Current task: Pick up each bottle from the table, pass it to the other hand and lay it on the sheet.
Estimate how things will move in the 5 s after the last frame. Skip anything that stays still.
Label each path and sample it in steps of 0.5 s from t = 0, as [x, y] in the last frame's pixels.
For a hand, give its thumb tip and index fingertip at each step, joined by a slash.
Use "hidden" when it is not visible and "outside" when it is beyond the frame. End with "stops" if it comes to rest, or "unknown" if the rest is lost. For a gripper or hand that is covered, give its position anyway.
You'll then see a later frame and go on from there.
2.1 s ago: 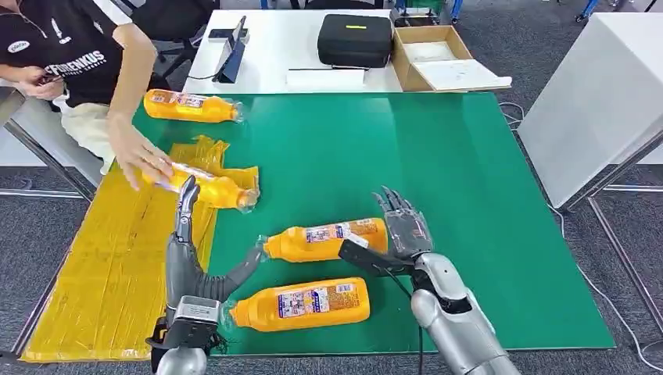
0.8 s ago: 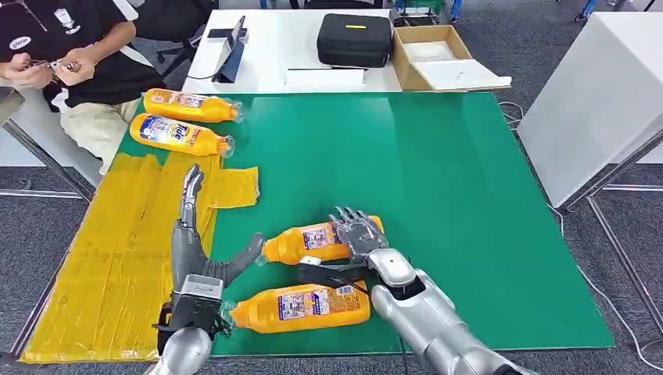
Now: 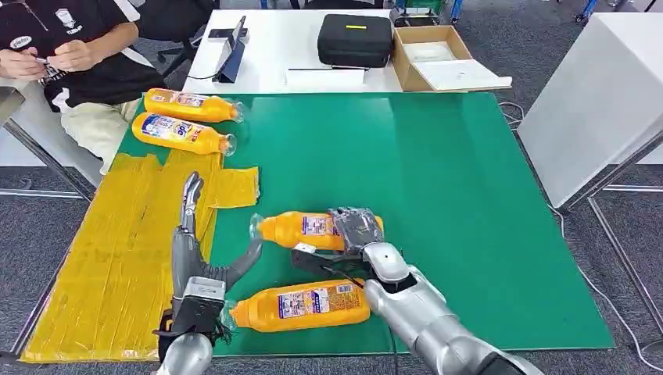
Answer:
orange detergent bottle: [319, 230] [353, 173] [328, 186] [305, 197] [290, 196] [275, 194] [266, 195] [265, 198] [266, 197] [263, 191] [261, 190]
left robot hand: [258, 237]/[197, 173] [253, 246]/[191, 180] [277, 248]/[231, 185] [296, 250]/[264, 188] [295, 244]/[264, 182] [293, 238]/[263, 176] [293, 229]/[266, 164] [290, 212]/[273, 143] [290, 209]/[277, 143] [286, 201]/[282, 152] [284, 200]/[278, 155]
right robot hand: [321, 253]/[330, 211] [357, 210]/[387, 166] [331, 224]/[358, 174] [307, 234]/[331, 181] [296, 233]/[318, 181] [285, 232]/[304, 180] [278, 232]/[296, 181] [280, 236]/[297, 186] [280, 234]/[297, 182] [278, 230]/[294, 178] [277, 229]/[292, 179]
human hand on the left: [39, 56]/[46, 68] [36, 54]/[46, 67] [40, 56]/[48, 68] [44, 59]/[50, 71] [47, 67]/[54, 80] [51, 74]/[58, 89] [57, 91]/[62, 106] [51, 109]/[50, 123] [51, 110]/[50, 125] [58, 103]/[59, 115] [60, 103]/[63, 114]
human hand on the right: [54, 53]/[48, 62] [56, 52]/[49, 60] [55, 54]/[50, 62] [56, 58]/[52, 66] [59, 69]/[58, 77] [63, 80]/[64, 88] [67, 97]/[72, 106] [63, 117]/[68, 125] [63, 115]/[66, 124] [66, 109]/[69, 119] [70, 111]/[74, 122]

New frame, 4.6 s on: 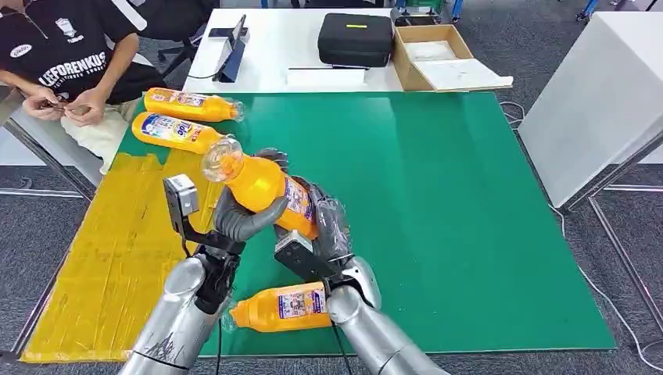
orange detergent bottle: [262, 190] [261, 190] [229, 194] [193, 202] [173, 215] [164, 228] [168, 241] [164, 243] [169, 236] stops
left robot hand: [285, 200]/[283, 154] [284, 200]/[277, 155] [254, 200]/[235, 161] [221, 206]/[195, 169] [204, 235]/[200, 187] [198, 252]/[202, 200] [200, 260]/[204, 215] [196, 262]/[194, 213] [203, 259]/[190, 201] [226, 268]/[192, 192] [249, 268]/[203, 185]
right robot hand: [278, 229]/[293, 177] [277, 229]/[292, 180] [305, 244]/[337, 184] [339, 264]/[390, 192] [368, 282]/[432, 212] [380, 290]/[448, 221] [371, 293]/[433, 222] [364, 293]/[417, 220] [359, 290]/[402, 217] [359, 285]/[390, 214] [355, 294]/[375, 224]
human hand on the right: [66, 108]/[69, 118] [71, 112]/[75, 123] [72, 112]/[77, 124] [73, 111]/[77, 122] [72, 108]/[75, 119] [71, 107]/[76, 118] [72, 110]/[77, 120] [72, 113]/[79, 124] [70, 114]/[76, 125] [69, 113]/[74, 123] [78, 158]/[91, 167]

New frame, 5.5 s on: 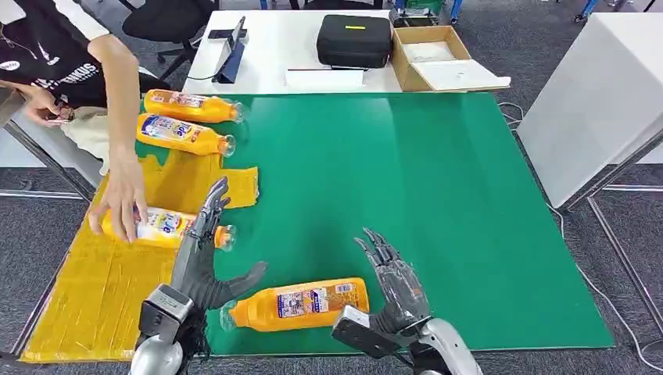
orange detergent bottle: [165, 228] [167, 164] [165, 155] stops
orange detergent bottle: [298, 306] [298, 306] [298, 306] [304, 292] [309, 279] [329, 236] [351, 195] [336, 187] [308, 190] [284, 195] [277, 206]
left robot hand: [264, 265]/[225, 178] [272, 255]/[236, 173] [271, 243]/[236, 167] [269, 244]/[233, 168] [267, 244]/[230, 170] [260, 243]/[222, 172] [275, 239]/[245, 171] [301, 239]/[285, 173] [305, 234]/[282, 174] [304, 225]/[279, 168] [290, 206]/[277, 145]
right robot hand: [347, 310]/[355, 239] [333, 326]/[327, 257] [321, 327]/[322, 270] [328, 317]/[330, 264] [334, 307]/[338, 258] [352, 278]/[366, 231] [355, 244]/[388, 204] [334, 238]/[373, 196] [315, 244]/[348, 198] [297, 250]/[325, 201] [288, 254]/[313, 208]
human hand on the left: [59, 110]/[59, 122] [67, 107]/[68, 118] [64, 108]/[66, 119] [67, 104]/[69, 116] [70, 101]/[71, 113] stops
human hand on the right: [96, 232]/[122, 240] [101, 166]/[125, 172] [59, 88]/[61, 99] [66, 96]/[68, 107] [73, 103]/[75, 115] [72, 105]/[76, 116] [69, 105]/[73, 116] [70, 105]/[74, 116] [70, 106]/[74, 117] stops

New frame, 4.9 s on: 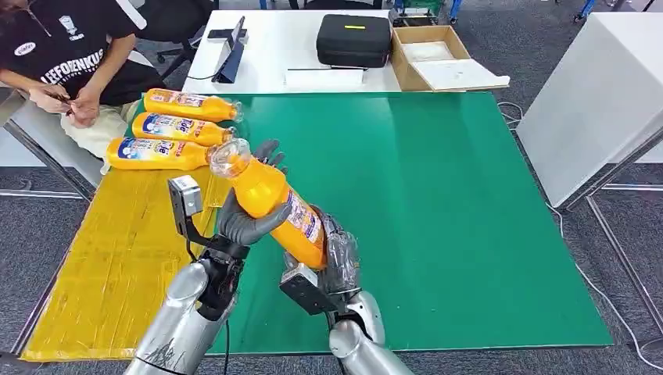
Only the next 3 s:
orange detergent bottle: [276, 206] [281, 207] [251, 202] [221, 196] [191, 191] [126, 213] [142, 228]
left robot hand: [289, 206]/[276, 142] [292, 205]/[285, 156] [270, 199]/[241, 166] [248, 193]/[196, 175] [226, 186]/[152, 184] [184, 227]/[171, 172] [196, 233]/[183, 185]
right robot hand: [287, 254]/[313, 207] [290, 256]/[316, 209] [308, 263]/[348, 211] [325, 270]/[380, 213] [343, 278]/[412, 215] [385, 304]/[473, 242] [388, 308]/[474, 245]
human hand on the left: [68, 97]/[69, 109] [68, 97]/[69, 110] [68, 94]/[71, 107] [68, 90]/[74, 104] [68, 86]/[76, 102] [110, 54]/[129, 64] [114, 86]/[124, 93]
human hand on the right: [71, 109]/[76, 121] [71, 110]/[76, 122] [70, 99]/[77, 117] [69, 89]/[78, 112] [67, 79]/[79, 107] [171, 18]/[178, 40] [218, 18]/[229, 20]

